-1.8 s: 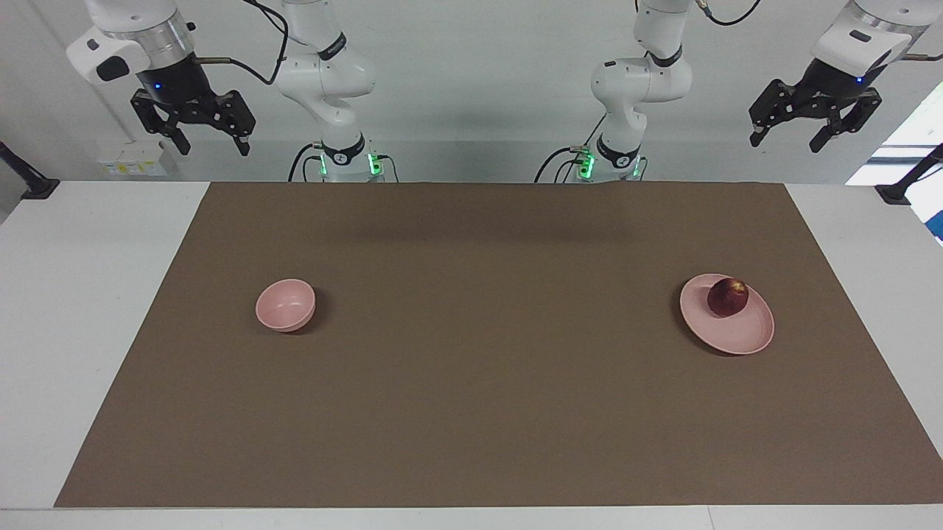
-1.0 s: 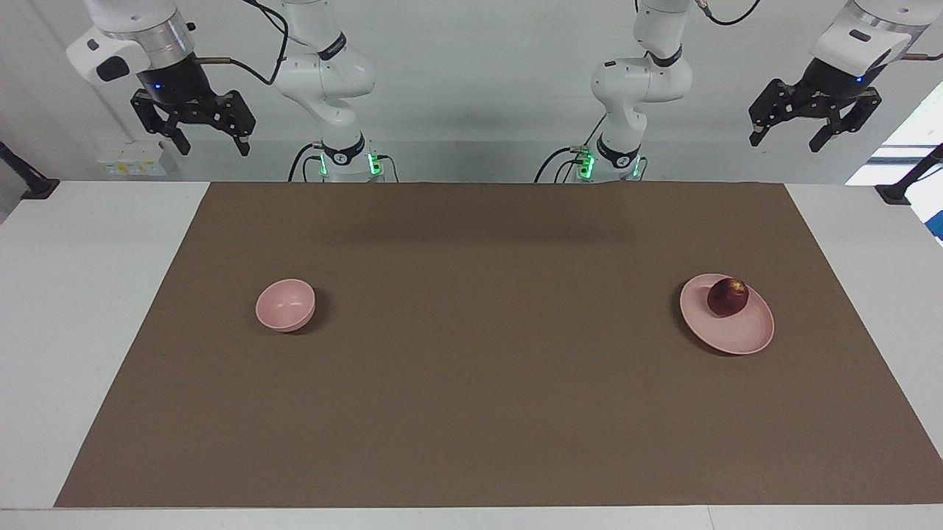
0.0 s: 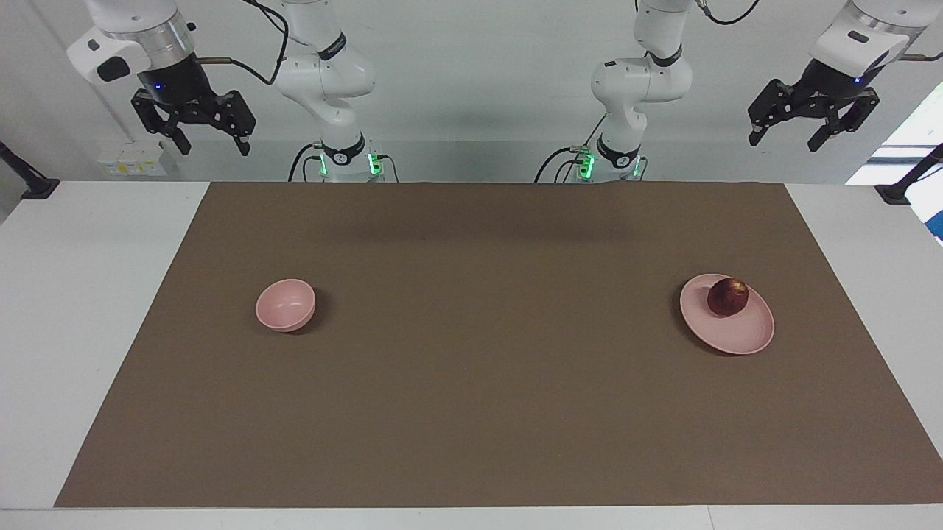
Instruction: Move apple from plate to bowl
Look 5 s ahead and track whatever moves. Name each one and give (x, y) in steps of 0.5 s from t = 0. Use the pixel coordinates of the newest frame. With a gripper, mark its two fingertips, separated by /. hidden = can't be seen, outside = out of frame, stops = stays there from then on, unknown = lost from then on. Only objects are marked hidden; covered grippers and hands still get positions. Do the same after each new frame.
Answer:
dark red apple: (728, 297) (728, 297) (728, 297) (728, 297) (728, 297) (728, 297) (728, 297) (728, 297) (724, 296) (713, 293) (671, 280)
robot's left gripper: (756, 141)/(812, 146) (749, 154)/(803, 159) (733, 206)/(783, 210) (731, 248)/(778, 253) (716, 272)/(760, 276) (713, 286)/(754, 289) (711, 288)/(751, 291) (712, 290)/(751, 292) (713, 298)/(750, 300) (712, 299)/(742, 301) (669, 280)/(696, 283)
robot's right gripper: (189, 150)/(244, 151) (191, 148)/(246, 150) (190, 147)/(245, 149) (207, 157)/(261, 157) (238, 182)/(289, 181) (255, 188)/(305, 187) stops

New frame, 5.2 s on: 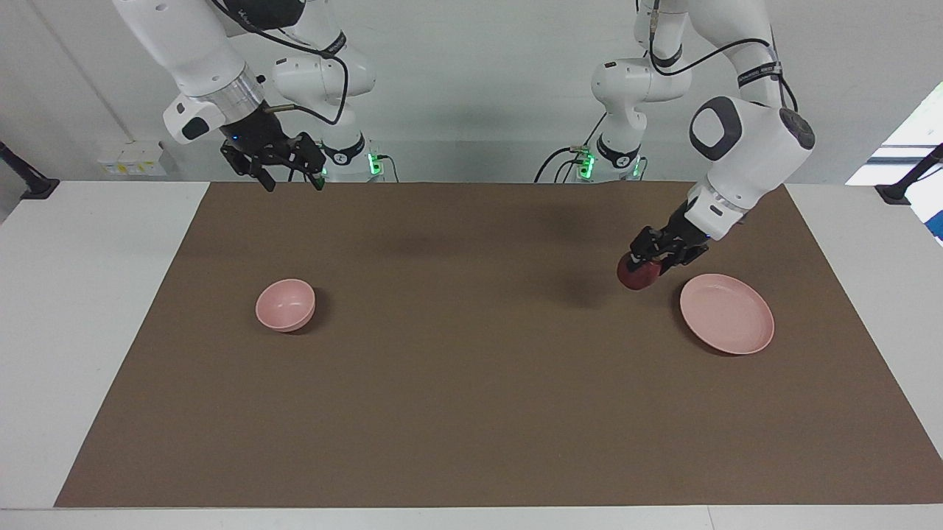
dark red apple: (638, 269) (567, 252) (518, 246) (497, 240) (486, 235) (485, 233) (485, 232) (486, 231) (486, 231) (484, 231) (456, 239)
robot's left gripper: (631, 270)/(656, 273) (564, 251)/(582, 258) (513, 242)/(530, 253) (489, 236)/(505, 249) (480, 225)/(497, 241) (480, 224)/(496, 240) (480, 224)/(497, 240) (480, 224)/(496, 240) (480, 224)/(497, 240) (487, 222)/(509, 243) (511, 236)/(533, 254)
robot's right gripper: (274, 187)/(319, 186) (317, 184)/(348, 191) (393, 199)/(408, 219) (439, 216)/(450, 242) (462, 214)/(476, 241) (464, 217)/(480, 243) (467, 225)/(483, 250) (476, 225)/(493, 250) (479, 228)/(493, 249) (478, 230)/(492, 250) (458, 237)/(473, 256)

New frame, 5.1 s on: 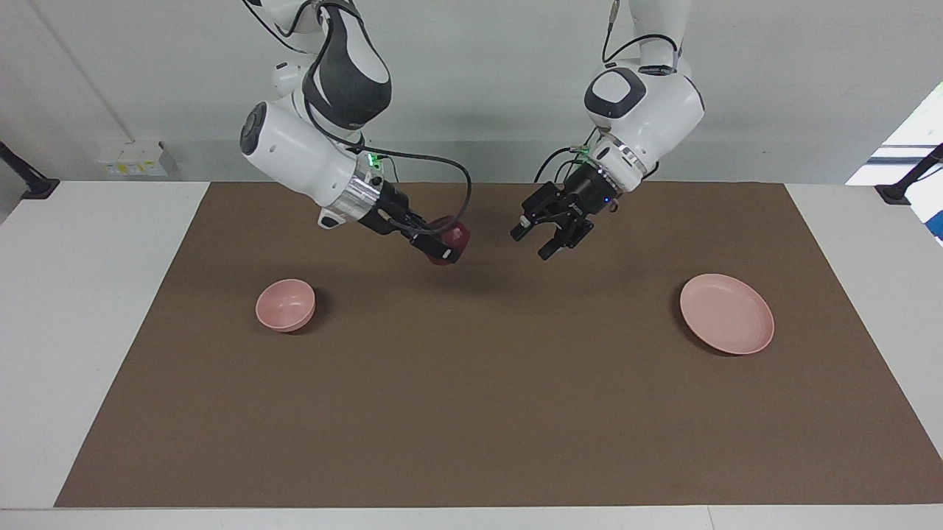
dark red apple: (446, 241) (360, 256) (294, 274) (278, 293) (278, 298) stops
robot's left gripper: (515, 238)/(540, 257) (574, 255)/(612, 263) (657, 257)/(704, 257) (713, 202)/(767, 203) (717, 176)/(771, 176) stops
robot's right gripper: (442, 240)/(458, 257) (350, 258)/(376, 268) (278, 279)/(312, 282) (267, 299)/(300, 301) (269, 301)/(302, 303) (270, 304)/(302, 306) (270, 307)/(302, 309) (270, 307)/(302, 310) (270, 307)/(303, 310) (265, 306)/(304, 309) (251, 286)/(293, 289)

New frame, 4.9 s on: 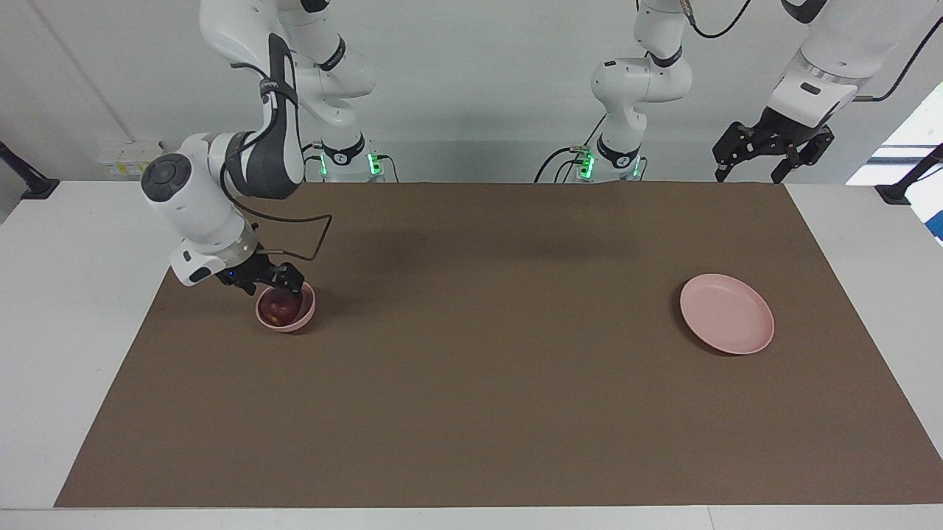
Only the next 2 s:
robot's right gripper: (254, 291)/(296, 294) (254, 253)/(300, 258) (218, 189)/(268, 196) (187, 147)/(240, 151) (196, 145)/(248, 148)

